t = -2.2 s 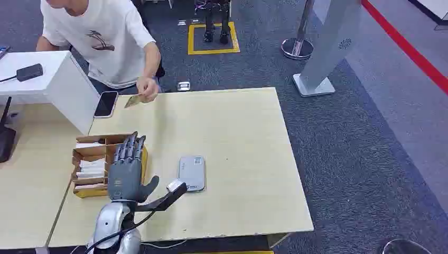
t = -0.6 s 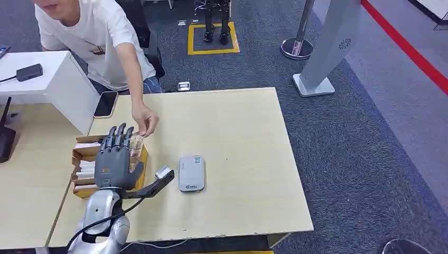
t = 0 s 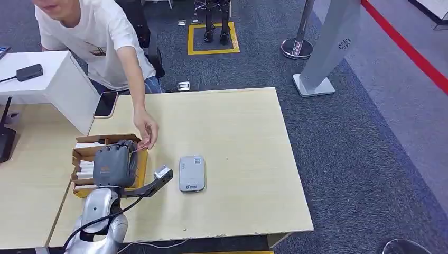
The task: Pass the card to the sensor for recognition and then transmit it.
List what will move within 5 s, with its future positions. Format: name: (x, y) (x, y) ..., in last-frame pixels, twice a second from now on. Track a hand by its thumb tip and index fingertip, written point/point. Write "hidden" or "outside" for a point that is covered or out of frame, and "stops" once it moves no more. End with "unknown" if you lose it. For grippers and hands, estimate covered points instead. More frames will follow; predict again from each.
yellow printed card: (137, 149) (136, 149) (139, 151) hidden hidden hidden hidden hidden hidden hidden (211, 182)
robot hand: (134, 153)/(131, 144) (135, 153)/(132, 144) (139, 154)/(137, 145) (175, 151)/(173, 142) (192, 157)/(190, 149) (193, 158)/(192, 150) (194, 159)/(193, 150) (194, 159)/(193, 150) (199, 167)/(200, 159) (206, 179)/(209, 170) (211, 185)/(214, 177)
human hand: (143, 144)/(148, 148) (130, 106)/(133, 110) (114, 100)/(120, 109) (113, 100)/(119, 110) (114, 100)/(120, 110) (114, 100)/(120, 110) (113, 100)/(119, 110) (113, 91)/(116, 110) stops

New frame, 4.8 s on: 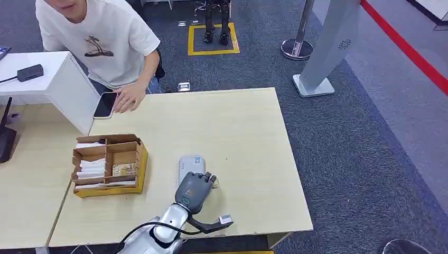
yellow printed card: (211, 182) (211, 182) (211, 182) (190, 172) (170, 163) (168, 159) (162, 152) (139, 147) (118, 139) (97, 132) (87, 128)
robot hand: (211, 185)/(214, 177) (211, 185)/(214, 177) (211, 185)/(214, 177) (191, 174)/(194, 166) (172, 164)/(175, 154) (170, 160)/(171, 152) (164, 155)/(161, 146) (141, 149)/(137, 141) (118, 144)/(112, 136) (94, 139)/(87, 131) (86, 136)/(74, 130)
human hand: (113, 91)/(114, 110) (113, 91)/(114, 110) (113, 91)/(114, 110) (114, 91)/(115, 110) (115, 91)/(115, 110) (114, 90)/(115, 110) (116, 91)/(118, 107) (118, 98)/(122, 106) (111, 107)/(114, 113) (104, 116)/(107, 121) (95, 114)/(98, 120)

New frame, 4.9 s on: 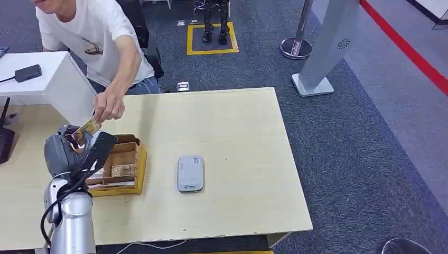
yellow printed card: (87, 129) (90, 122) (122, 105) stops
robot hand: (85, 136)/(75, 130) (91, 137)/(68, 127) (96, 137)/(58, 114) (110, 136)/(70, 113) (146, 155)/(119, 112) (159, 168)/(151, 125) (154, 180)/(152, 138) (150, 192)/(152, 151) (146, 201)/(152, 161) (142, 200)/(148, 160) (138, 200)/(145, 159)
human hand: (94, 115)/(97, 121) (99, 110)/(102, 115) (123, 94)/(127, 102) (121, 99)/(125, 103) (120, 100)/(125, 111) stops

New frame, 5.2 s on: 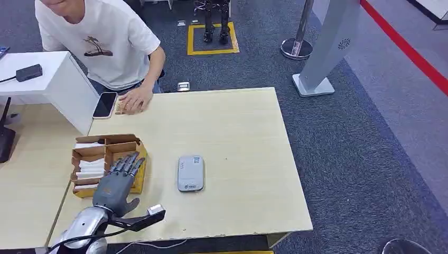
robot hand: (137, 200)/(143, 159) (133, 196)/(140, 155) (133, 198)/(140, 156) (127, 200)/(132, 159) (122, 203)/(127, 161) stops

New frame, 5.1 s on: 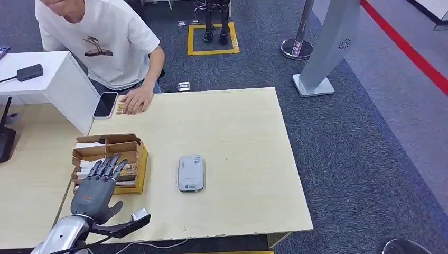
white card: (90, 187) hidden hidden hidden hidden hidden hidden (110, 184) (109, 173) (107, 162) (106, 155)
robot hand: (121, 203)/(126, 161) (115, 206)/(109, 163) (115, 202)/(107, 160) (115, 194)/(103, 153) (115, 191)/(104, 150) (116, 195)/(108, 155) (112, 197)/(107, 167) (107, 187)/(105, 176) (104, 176)/(103, 165) (102, 165)/(101, 155) (100, 157)/(100, 147)

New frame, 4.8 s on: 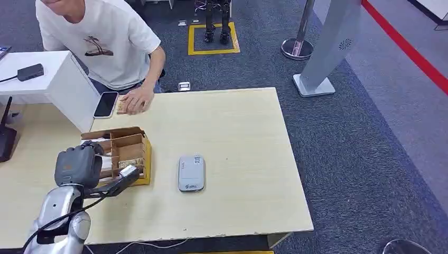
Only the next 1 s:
yellow cardboard box with dividers: (115, 158) (113, 161) (110, 165)
human hand: (120, 100)/(124, 111) (116, 117)/(120, 123) (112, 134)/(116, 136)

